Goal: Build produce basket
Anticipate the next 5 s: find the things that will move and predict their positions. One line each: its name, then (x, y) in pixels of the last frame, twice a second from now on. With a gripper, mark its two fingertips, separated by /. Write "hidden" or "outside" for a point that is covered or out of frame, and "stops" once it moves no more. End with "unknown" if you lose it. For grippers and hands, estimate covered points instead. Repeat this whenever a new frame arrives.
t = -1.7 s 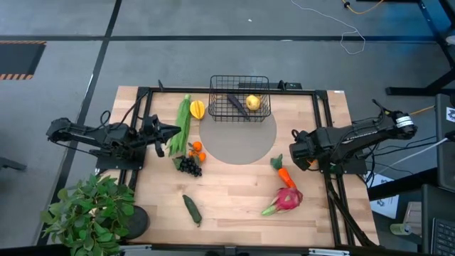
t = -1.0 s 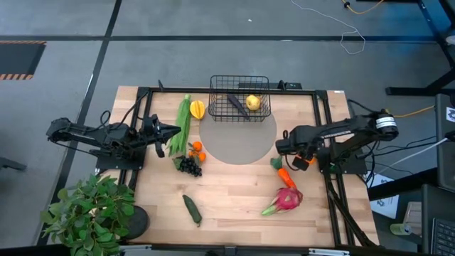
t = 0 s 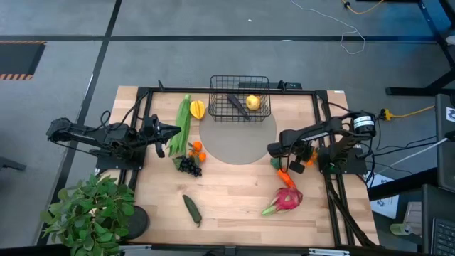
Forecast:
small tangerine cluster: (309, 156) (285, 134) (252, 104) (234, 101) (233, 110) stops
orange carrot with green top: (284, 174) (284, 174) (284, 174) (284, 174) (284, 174) (284, 174) (284, 174) (284, 174) (278, 165) (263, 143) (243, 101)
robot's right gripper: (310, 156)/(311, 155) (286, 137)/(286, 137) (248, 100)/(248, 100) (235, 86)/(237, 81) (238, 99)/(243, 90) (281, 130)/(288, 122) (285, 165)/(291, 157) (282, 180)/(288, 172) (281, 179)/(287, 174) (260, 142)/(263, 138) (237, 95)/(238, 91)

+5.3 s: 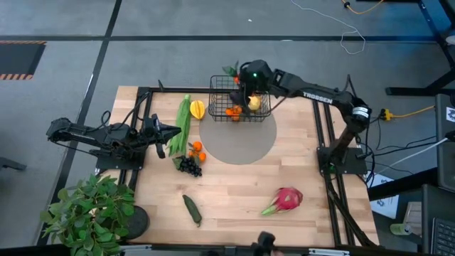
orange carrot with green top: (238, 82) (227, 103) (222, 106) stops
robot's left gripper: (181, 129)/(182, 130) (181, 129)/(182, 130) (181, 129)/(182, 130) (181, 129)/(182, 130) (181, 116)/(182, 118) (185, 95)/(190, 99) (194, 98)/(198, 100) (194, 102)/(199, 104) (194, 106)/(199, 108) (190, 110)/(193, 112) (192, 111)/(192, 111)
robot's right gripper: (237, 85)/(240, 80) (228, 88)/(235, 77) (233, 88)/(240, 78) (264, 80)/(273, 70) (291, 104)/(303, 97) (300, 121)/(310, 113) (291, 127)/(301, 120) (284, 125)/(294, 118) stops

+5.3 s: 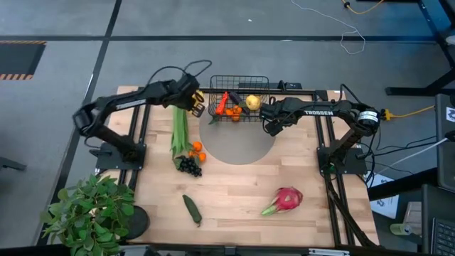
yellow starfruit: (196, 100) (225, 85) (222, 96) stops
robot's left gripper: (194, 102)/(194, 102) (221, 87)/(221, 87) (220, 84)/(225, 89) (211, 118)/(214, 124) (196, 136)/(199, 142) (191, 140)/(194, 146) (192, 145)/(194, 152) (193, 147)/(195, 153) (198, 144)/(201, 150) (199, 142)/(202, 148) (203, 141)/(206, 147)
robot's right gripper: (281, 124)/(292, 118) (281, 124)/(291, 118) (281, 124)/(291, 118) (280, 124)/(290, 117) (279, 126)/(289, 119) (276, 133)/(286, 126) (276, 138)/(285, 130) stops

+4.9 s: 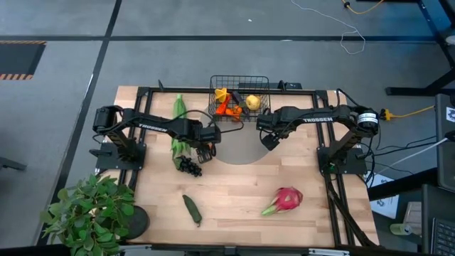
tangerine cluster with leaves: (204, 151) (203, 151) (204, 151) (204, 150) (216, 132) (230, 94) (230, 93) (230, 102) stops
robot's left gripper: (205, 141)/(207, 147) (201, 145)/(203, 151) (202, 144)/(204, 150) (203, 148)/(203, 148) (214, 136)/(214, 136) (228, 89)/(228, 89) (227, 81)/(230, 87) (216, 92)/(219, 99) (186, 122)/(187, 129) (186, 147)/(185, 154) (171, 150)/(170, 157)

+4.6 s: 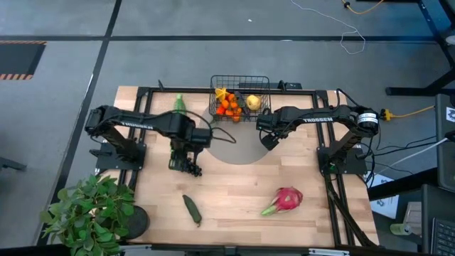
black grape bunch: (188, 166) (188, 166) (188, 166) (188, 166) (189, 166) (190, 166) (196, 164) (218, 133) (231, 86) (237, 93) (239, 97)
robot's left gripper: (183, 149)/(182, 156) (169, 149)/(168, 156) (183, 148)/(183, 156) (192, 155)/(191, 161) (194, 155)/(194, 164) (193, 161)/(192, 171) (194, 165)/(194, 170) (219, 126)/(220, 129) (233, 88)/(234, 91) (237, 82)/(240, 91) (232, 77)/(237, 87)

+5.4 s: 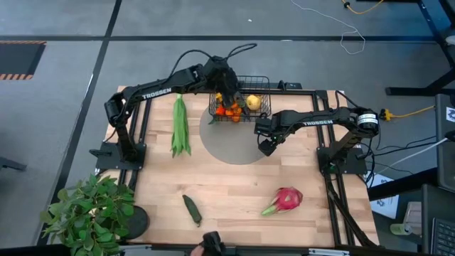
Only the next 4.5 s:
robot's left gripper: (233, 81)/(237, 91) (228, 75)/(233, 84) (210, 106)/(214, 115) (184, 112)/(186, 122) (175, 113)/(178, 124) (164, 120)/(168, 131) (176, 129)/(179, 139) (192, 135)/(193, 147) (192, 135)/(193, 147) (191, 142)/(190, 155)
robot's right gripper: (271, 146)/(279, 138) (271, 146)/(279, 138) (271, 149)/(279, 141) (280, 166)/(287, 157) (287, 176)/(291, 163) (278, 191)/(283, 178) (273, 192)/(277, 179) (271, 192)/(275, 178) (263, 189)/(268, 176) (260, 198)/(260, 183)

